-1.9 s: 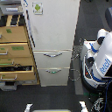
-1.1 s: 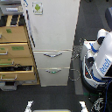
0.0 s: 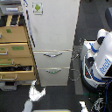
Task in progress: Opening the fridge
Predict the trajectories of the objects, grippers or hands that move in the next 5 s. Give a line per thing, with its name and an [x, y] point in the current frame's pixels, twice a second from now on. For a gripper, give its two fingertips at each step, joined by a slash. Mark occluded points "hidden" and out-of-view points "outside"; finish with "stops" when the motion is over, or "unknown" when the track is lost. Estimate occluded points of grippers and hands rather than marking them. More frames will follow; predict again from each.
robot's right gripper: [38, 81]/[45, 86] [39, 71]/[46, 75] [37, 67]/[44, 69] [36, 60]/[43, 62] [35, 53]/[43, 55] [31, 47]/[38, 49] [27, 40]/[35, 43] [27, 35]/[35, 37] [28, 33]/[35, 36] [29, 35]/[36, 37] [29, 35]/[35, 37]

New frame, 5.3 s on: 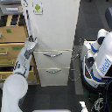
white fridge door: [51, 22] [51, 22] [51, 22] [51, 23] [51, 26] [51, 28] [51, 31] [53, 34] [57, 38] [67, 41] [92, 41]
robot's right gripper: [29, 36]/[34, 37] [30, 36]/[33, 37] [31, 36]/[32, 37] [30, 39]/[32, 39] [29, 44]/[31, 45] [27, 54]/[28, 54] [25, 56]/[25, 56] [26, 56]/[26, 57] [34, 54]/[34, 54] [50, 57]/[51, 60] [52, 63]/[54, 70]

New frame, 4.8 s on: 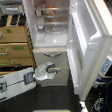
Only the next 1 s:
white fridge door: [88, 43] [98, 37] [98, 37]
robot's right gripper: [52, 63]/[54, 68] [45, 61]/[48, 70] [26, 64]/[32, 71]

